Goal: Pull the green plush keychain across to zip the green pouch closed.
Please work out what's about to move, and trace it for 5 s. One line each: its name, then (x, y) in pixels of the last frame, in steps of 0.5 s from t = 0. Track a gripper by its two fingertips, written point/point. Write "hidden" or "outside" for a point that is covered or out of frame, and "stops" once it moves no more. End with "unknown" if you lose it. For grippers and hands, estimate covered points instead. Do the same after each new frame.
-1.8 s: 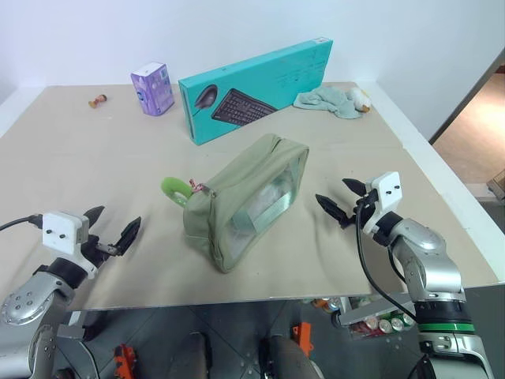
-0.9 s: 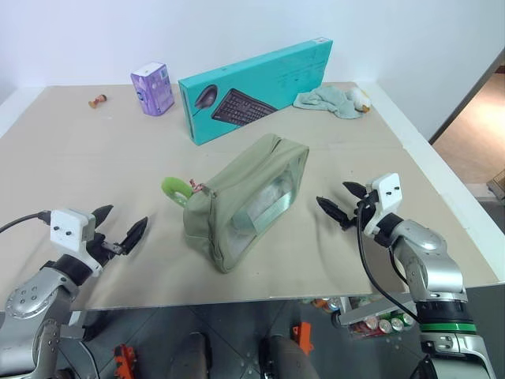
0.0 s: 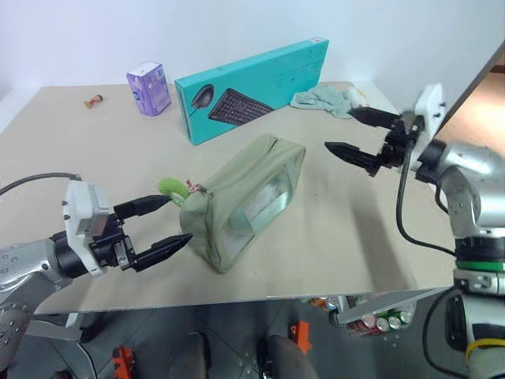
green zip pouch: (241, 202) (241, 202) (242, 201) (250, 193) (259, 189) stops
green plush keychain: (175, 192) (174, 192) (172, 204) (179, 182) (190, 166) stops
left gripper: (172, 198)/(193, 235) (182, 197)/(205, 232) (185, 195)/(209, 231) (180, 188)/(205, 222) (175, 184)/(201, 217) (177, 185)/(201, 218) (179, 186)/(203, 219) (181, 187)/(204, 220) (175, 174)/(200, 201) (170, 160)/(195, 183) (167, 150)/(191, 168)
right gripper: (347, 112)/(324, 144) (279, 134)/(275, 171) (285, 148)/(280, 165) (297, 156)/(292, 165) (308, 160)/(303, 169) (315, 162)/(308, 174) (322, 161)/(312, 178) (331, 159)/(318, 179) (329, 162)/(319, 177) (327, 165)/(319, 175) (325, 167)/(320, 174)

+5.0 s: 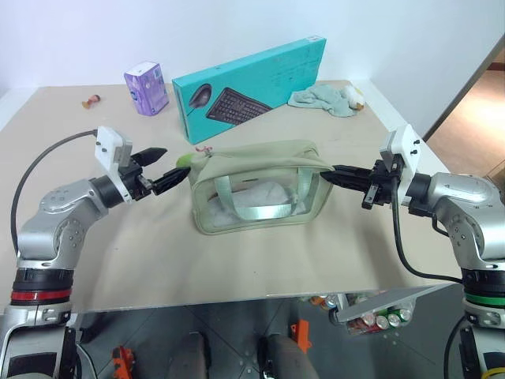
green plush keychain: (192, 164) (193, 164) (195, 164) (195, 159) (201, 143) (218, 140) (240, 149) (262, 158) (245, 188) stops
left gripper: (167, 150)/(191, 168) (163, 148)/(186, 165) (174, 149)/(191, 167) (182, 152)/(190, 161) (187, 140)/(190, 143) (201, 133)/(205, 142) (222, 138)/(227, 156) (243, 142)/(249, 171) (194, 147)/(209, 182) (189, 167)/(208, 192) (200, 181)/(207, 189)

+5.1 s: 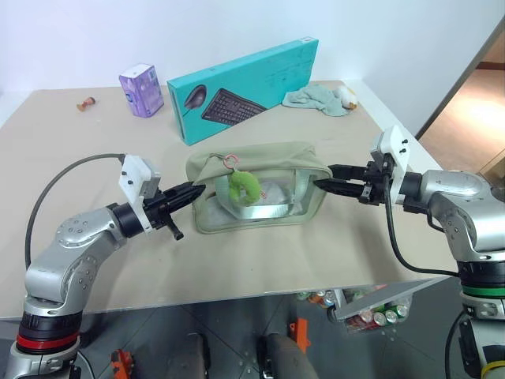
green zip pouch: (258, 187) (262, 187) (265, 187) (267, 188) (274, 186) (279, 184) (280, 183) (280, 184) (280, 186) (281, 190) (281, 194)
green plush keychain: (245, 187) (250, 187) (253, 187) (260, 179) (277, 150) (290, 134) (276, 143) (272, 150) hidden hidden hidden
left gripper: (202, 183)/(206, 187) (208, 183)/(211, 187) (212, 182)/(215, 186) (214, 181)/(217, 185) (220, 180)/(223, 184) (225, 180)/(228, 184) (224, 177)/(228, 181) (226, 178)/(229, 181) (226, 184)/(230, 187) stops
right gripper: (324, 167)/(313, 182) (289, 178)/(272, 201) (267, 177)/(247, 200) (262, 171)/(250, 183) (281, 137)/(274, 148) (306, 109)/(301, 120) (315, 90)/(311, 104) (288, 96)/(278, 132) (282, 90)/(268, 131) (276, 111)/(269, 148) (266, 139)/(271, 174)

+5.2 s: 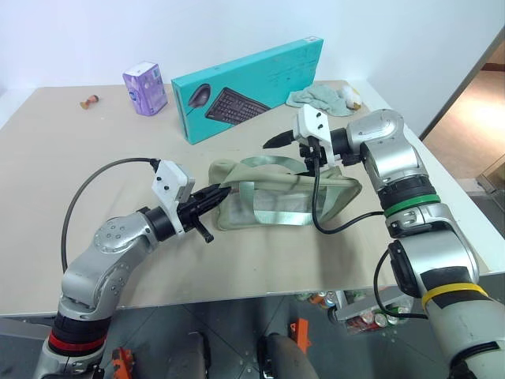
green zip pouch: (282, 195) (282, 195) (282, 195) (281, 186) (282, 184) (282, 182) (283, 180) stops
green plush keychain: hidden hidden (267, 172) (253, 116) (261, 132) (272, 135) (285, 127) (296, 108) (329, 117) (374, 152) hidden
left gripper: (228, 186)/(232, 189) (228, 185)/(231, 188) (228, 184)/(232, 187) (227, 178)/(231, 181) (228, 175)/(231, 178) (228, 174)/(231, 178) (228, 172)/(231, 175) (229, 169)/(232, 173) (228, 168)/(231, 172) (227, 169)/(230, 172) (221, 166)/(230, 172)
right gripper: (263, 147)/(272, 181) (261, 166)/(267, 180) (263, 166)/(265, 171) (267, 111)/(264, 119) (278, 132)/(274, 140) (287, 135)/(283, 143) (301, 123)/(296, 132) (313, 104)/(309, 113) (343, 115)/(340, 122) (384, 153)/(381, 158) (366, 171)/(359, 181)

